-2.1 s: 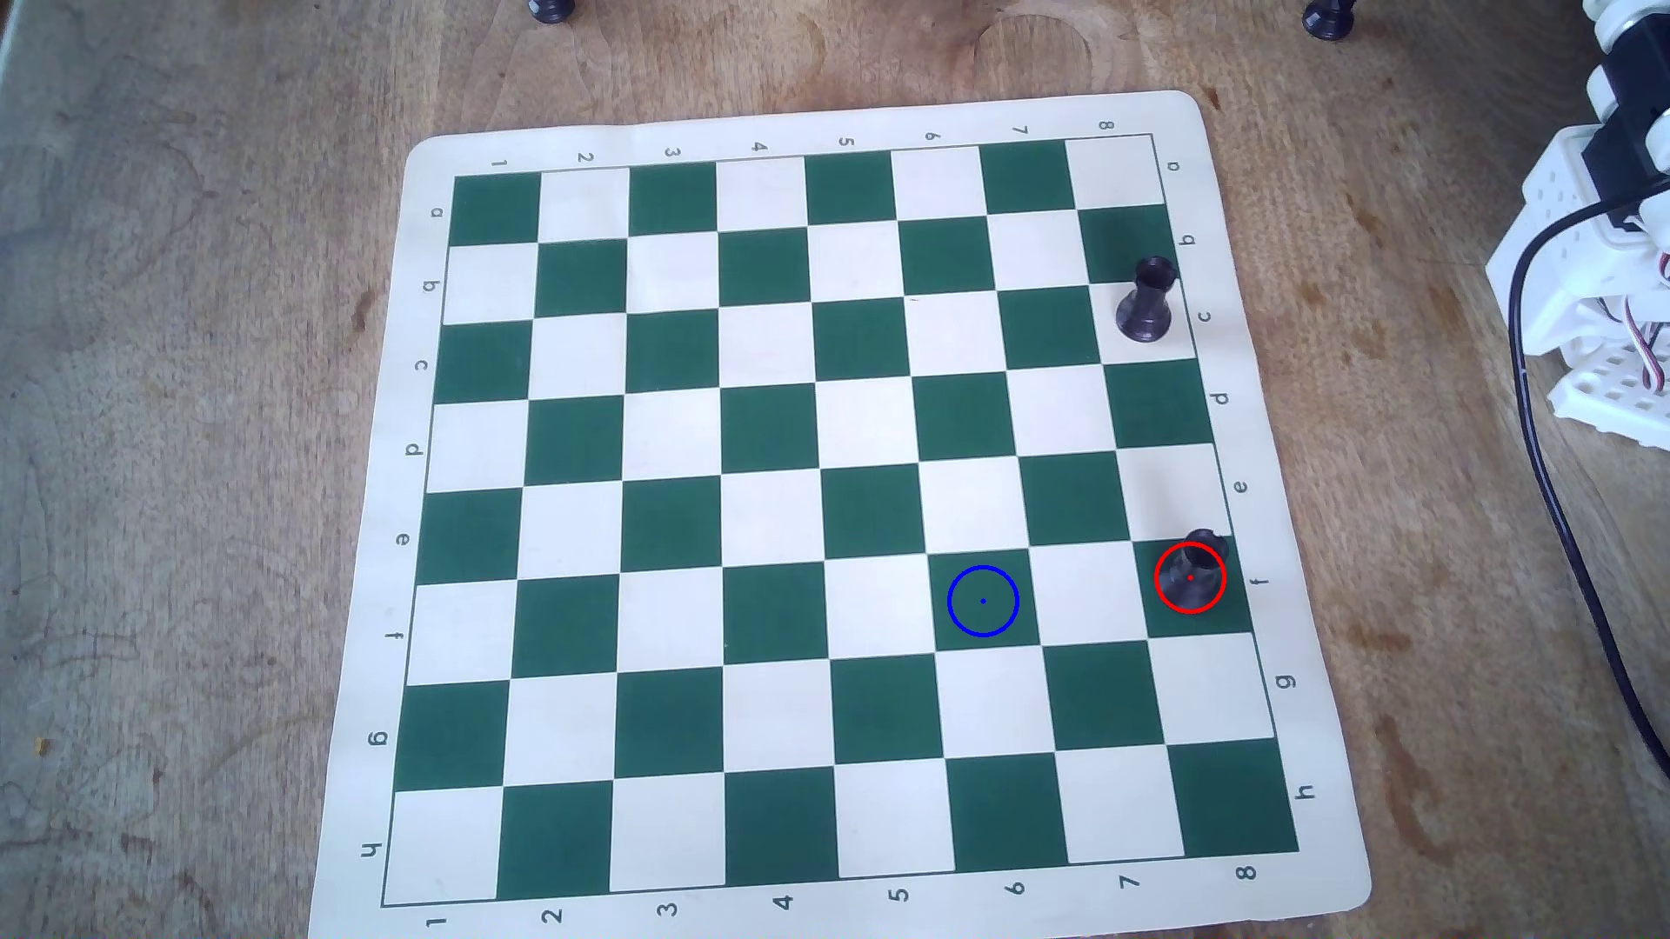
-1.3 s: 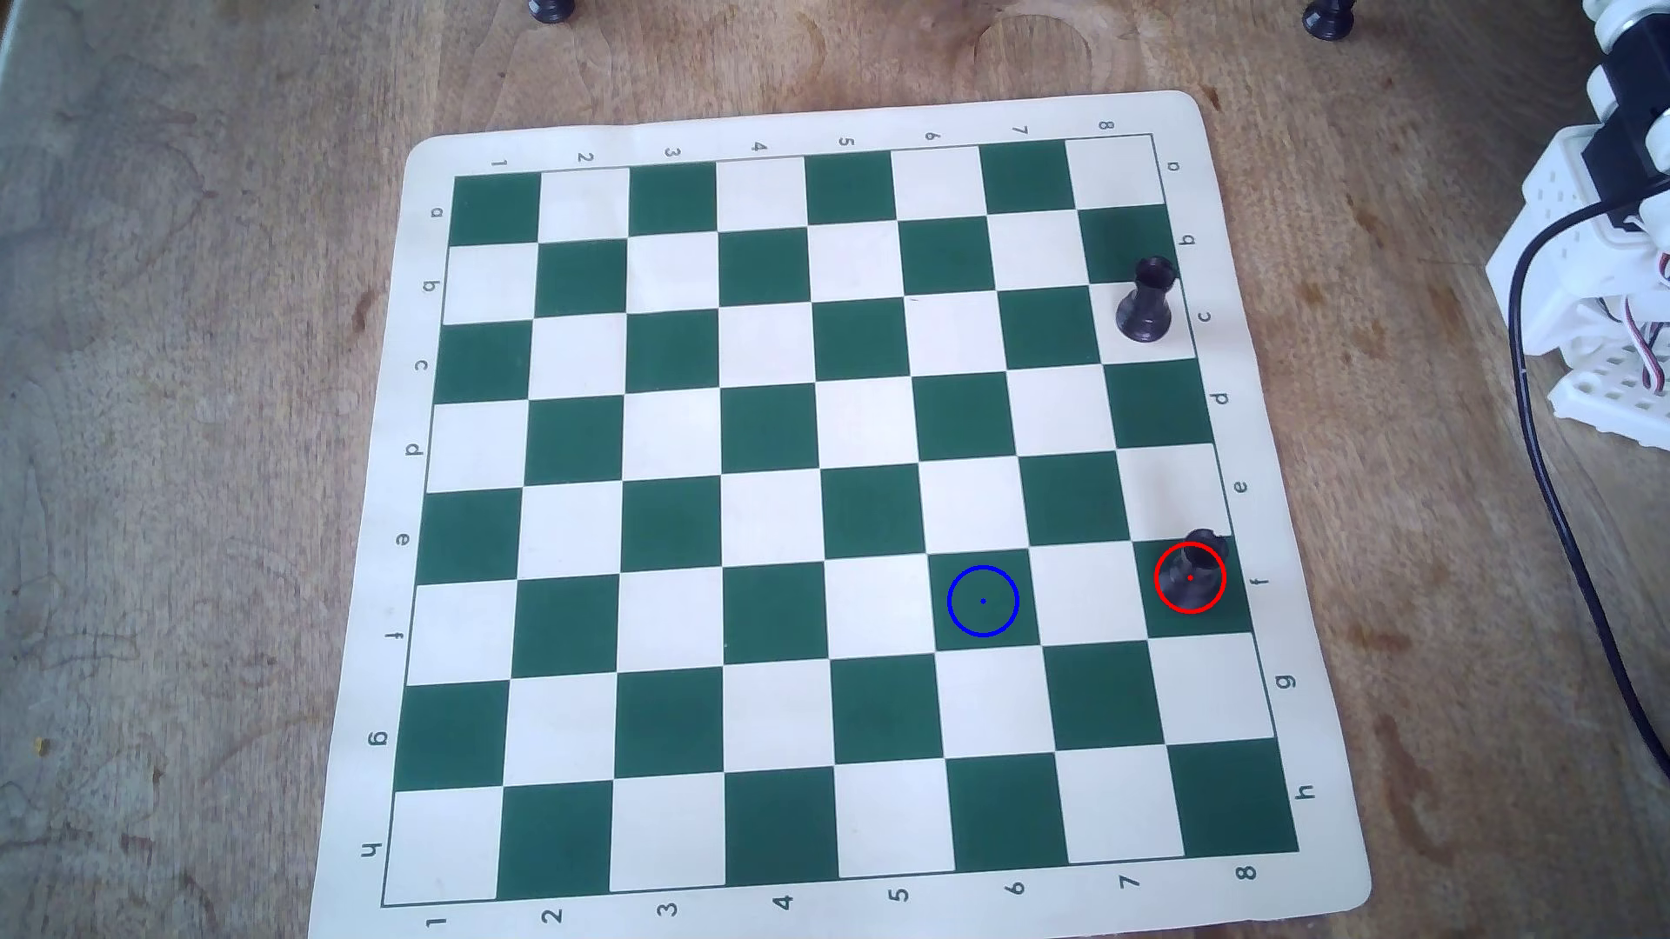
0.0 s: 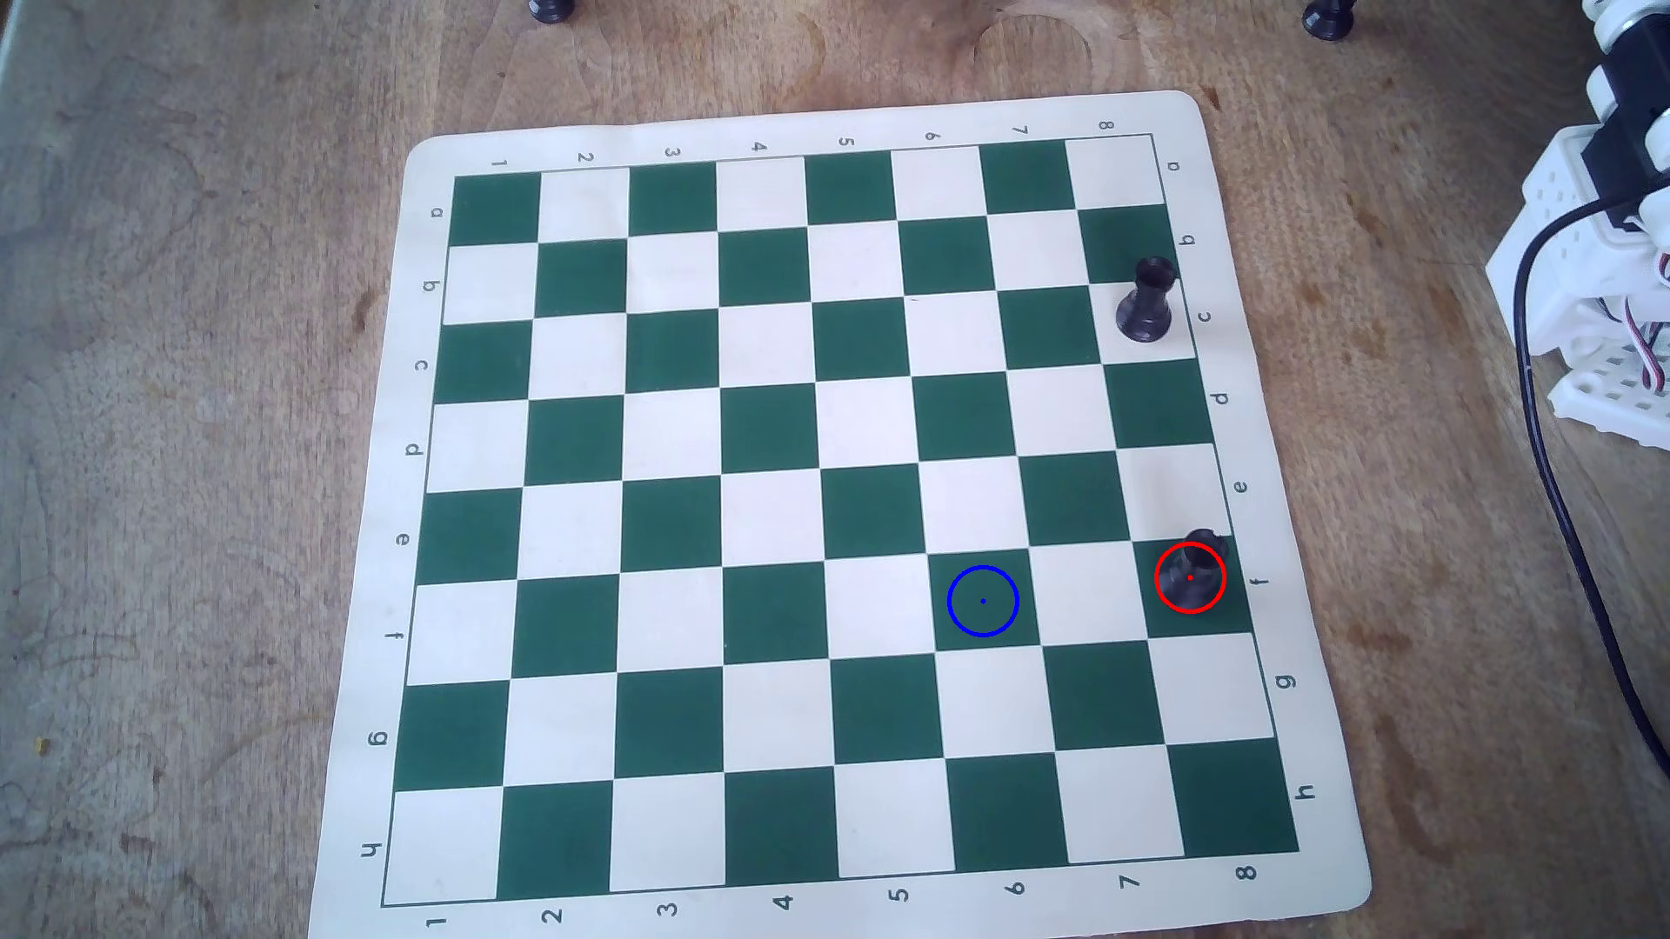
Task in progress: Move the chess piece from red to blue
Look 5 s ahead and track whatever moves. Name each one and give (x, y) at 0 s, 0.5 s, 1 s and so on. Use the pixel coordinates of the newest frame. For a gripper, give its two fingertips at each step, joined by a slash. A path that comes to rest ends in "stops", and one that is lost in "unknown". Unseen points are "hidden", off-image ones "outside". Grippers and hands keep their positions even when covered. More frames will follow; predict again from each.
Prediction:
gripper: outside outside outside outside (1310, 237)/(1299, 147) (1282, 483)/(1253, 398) (1272, 560)/(1247, 491) (1209, 562)/(1191, 503) (1190, 569)/(1172, 515) (1177, 577)/(1163, 529) (1196, 590)/(1183, 549)

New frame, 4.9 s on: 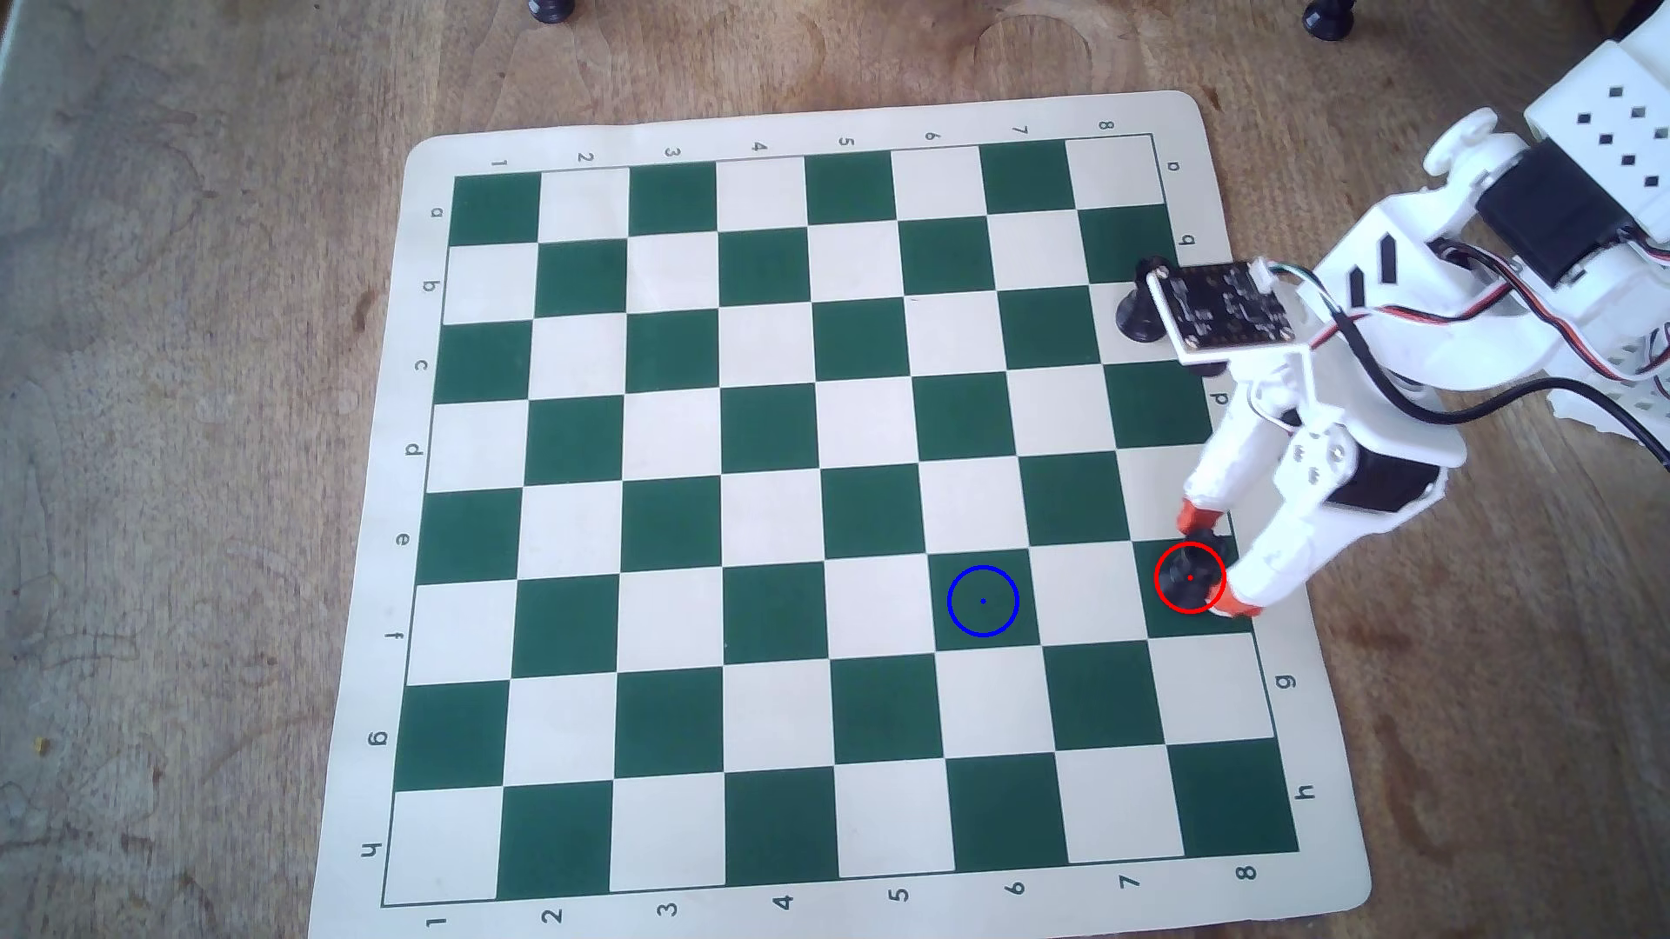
black rook: (1190, 571) (1190, 571) (1190, 569) (1183, 541) (1133, 513) (987, 568) (979, 585) stops
gripper: (1182, 582)/(1171, 543) (1196, 592)/(1181, 542) (1181, 581)/(1172, 546) (1198, 584)/(1194, 570) (1148, 536)/(1143, 521) (975, 601)/(974, 586) (969, 614)/(968, 598) (961, 617)/(957, 544) (1051, 565)/(1043, 495) (1071, 379)/(1071, 378) outside

